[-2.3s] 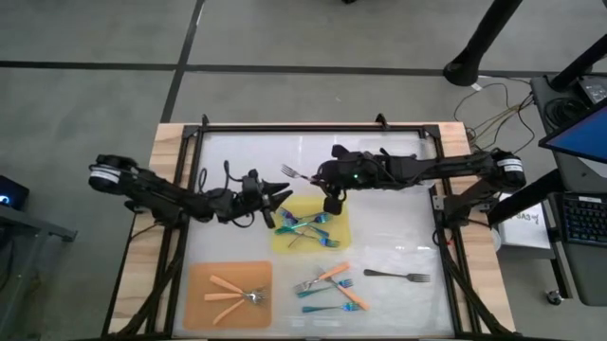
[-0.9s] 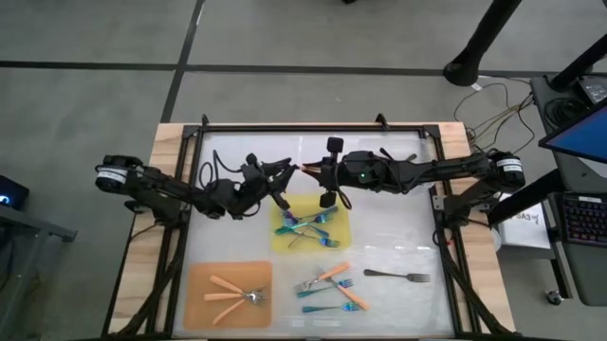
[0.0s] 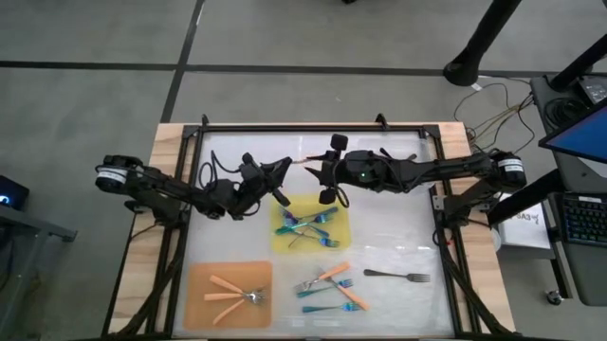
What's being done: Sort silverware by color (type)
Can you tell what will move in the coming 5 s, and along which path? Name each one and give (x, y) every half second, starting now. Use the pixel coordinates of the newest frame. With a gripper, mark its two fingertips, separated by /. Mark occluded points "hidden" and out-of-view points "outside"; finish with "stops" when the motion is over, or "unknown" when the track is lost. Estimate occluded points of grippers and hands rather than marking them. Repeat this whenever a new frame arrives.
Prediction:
fork with peach handle: (295, 162) (285, 180) (254, 229) (239, 267) (230, 292) (230, 295) (230, 298) stops
robot's left gripper: (290, 158)/(290, 158) (289, 177)/(289, 177) (269, 223)/(269, 223) (236, 247)/(236, 247) (237, 270)/(237, 270) (239, 283)/(239, 283) (235, 292)/(236, 295) (250, 278)/(251, 282) (261, 264)/(262, 268) (267, 267)/(267, 271) (284, 276)/(284, 280)
robot's right gripper: (305, 166)/(307, 158) (335, 168)/(337, 161) (343, 167)/(345, 161) (345, 173)/(346, 167) (345, 177)/(346, 172) (347, 180)/(348, 175) (357, 188)/(359, 184) (365, 229)/(366, 225) (382, 270)/(383, 265) (398, 287)/(399, 282) (402, 277)/(403, 272)

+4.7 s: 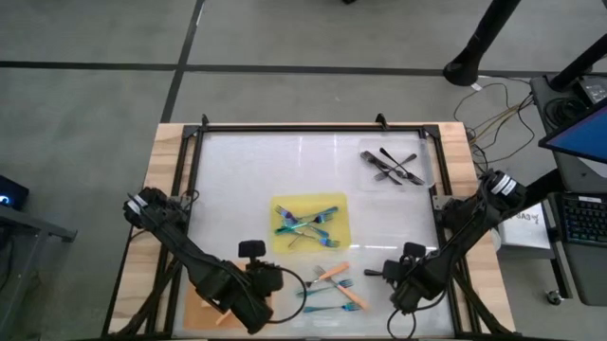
black metal fork: (396, 276) (396, 276) (394, 270) (389, 228) (393, 173) (394, 157) stops
robot's left gripper: (274, 273)/(275, 277) (289, 272)/(290, 276) (302, 231)/(305, 234) (299, 236)/(301, 239) (294, 231)/(297, 234) (288, 226)/(291, 229) (269, 228)/(271, 231) (252, 227)/(254, 229) (276, 262)/(276, 265) (291, 251)/(291, 254) (292, 269)/(292, 273)
robot's right gripper: (403, 281)/(404, 276) (401, 275)/(401, 270) (399, 271)/(399, 271) (391, 233)/(391, 233) (399, 170)/(399, 170) (399, 159)/(400, 157) (390, 173)/(393, 168) (376, 206)/(377, 201) (369, 261)/(369, 255) (349, 272)/(348, 266) (331, 281)/(330, 275)

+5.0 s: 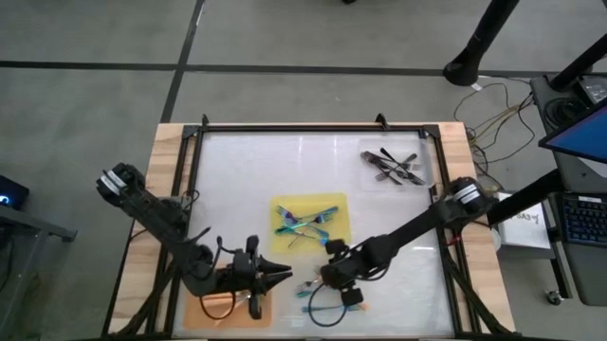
fork with peach handle: (322, 277) (322, 274) (323, 272) (326, 270) (324, 271) (320, 268) (314, 256) (307, 244) (304, 237) stops
robot's left gripper: (292, 269)/(292, 273) (278, 275)/(279, 278) (276, 274)/(277, 277) (276, 274)/(277, 277) (276, 275)/(277, 278) (281, 269)/(283, 277) (279, 245)/(285, 252) (284, 244)/(291, 252) (286, 244)/(290, 248) stops
robot's right gripper: (331, 281)/(330, 275) (329, 273)/(328, 267) (328, 270)/(326, 265) (328, 265)/(326, 259) (333, 266)/(332, 265) (326, 263)/(325, 261) (310, 234)/(310, 232) (303, 234)/(303, 232) stops

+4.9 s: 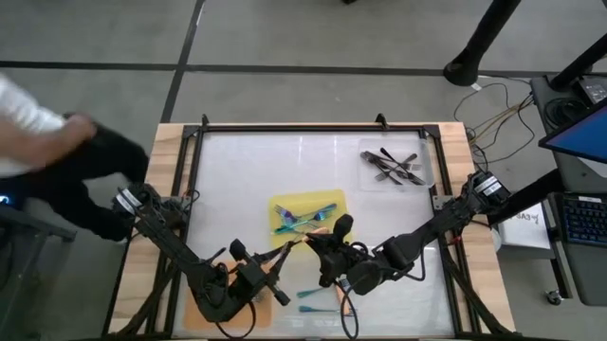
fork with peach handle: (305, 237) (304, 237) (300, 232) (296, 231) (294, 250) (306, 271) (315, 285) (302, 267) (257, 267) (223, 277) (214, 283)
robot's left gripper: (288, 244)/(290, 246) (290, 237)/(293, 239) (291, 238)/(291, 238) (286, 234)/(286, 234) (282, 255)/(282, 255) (297, 279)/(297, 279) (313, 282)/(313, 282) (304, 257)/(304, 257) (267, 265)/(267, 265) (216, 266)/(216, 266) (209, 268)/(209, 268)
robot's right gripper: (306, 239)/(306, 237) (305, 238)/(306, 236) (305, 238)/(306, 234) (313, 242)/(315, 234) (330, 246)/(333, 238) (330, 246)/(333, 238) (330, 246)/(333, 238) (332, 245)/(335, 237) (340, 240)/(342, 232) stops

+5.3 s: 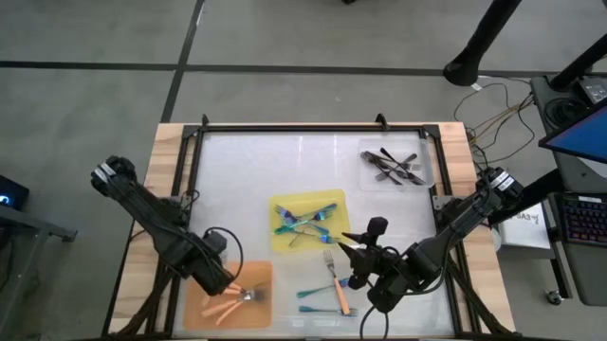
fork with peach handle: (214, 288) (224, 300) (228, 298) (228, 298) (228, 298) (228, 298) (228, 298) hidden (228, 298) stops
fork with peach handle: (338, 284) (338, 284) (338, 284) (338, 284) (338, 284) (337, 284) (335, 287) (326, 273) (321, 253) (314, 243) (307, 236)
iridescent blue fork: (328, 310) (328, 310) (328, 310) (328, 310) (328, 310) (334, 309) (347, 307) hidden (349, 307) stops
robot's left gripper: (207, 269)/(210, 271) (240, 288)/(244, 293) (289, 283)/(291, 290) (288, 287)/(289, 294) (288, 286)/(289, 294) (288, 287)/(289, 294) (288, 287)/(289, 294) (284, 289)/(285, 297) (280, 251)/(284, 257) (277, 238)/(282, 243) (280, 236)/(285, 242)
robot's right gripper: (340, 242)/(342, 234) (344, 251)/(346, 243) (337, 268)/(341, 260) (334, 279)/(338, 273) (332, 273)/(336, 268) (334, 274)/(337, 270) (334, 275)/(334, 275) (319, 271)/(319, 271) (318, 247)/(318, 247) (307, 242)/(307, 242) (303, 229)/(303, 229)

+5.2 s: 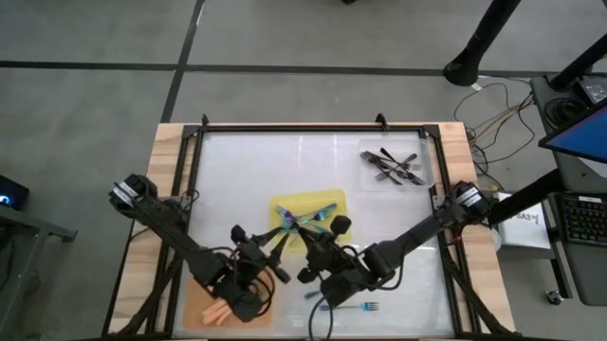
fork with peach handle: (303, 233) (304, 226) (306, 221) (313, 208) (326, 182) (339, 156) (335, 159) (327, 169) stops
robot's left gripper: (283, 227)/(288, 232) (282, 221)/(287, 226) (281, 215)/(286, 220) (306, 266)/(307, 274) (288, 216)/(291, 224) (272, 174)/(275, 180) (291, 153)/(293, 158) (295, 161)/(296, 166) (306, 157)/(308, 162) (311, 157)/(312, 160) (310, 157)/(310, 157)
robot's right gripper: (300, 227)/(301, 227) (299, 219)/(300, 218) (299, 216)/(299, 215) (311, 193)/(312, 193) (334, 154)/(334, 153) (340, 147)/(340, 147) (346, 149)/(347, 149) (319, 163)/(319, 162) (318, 165)/(319, 164) (319, 164)/(319, 164) (318, 171)/(320, 168)

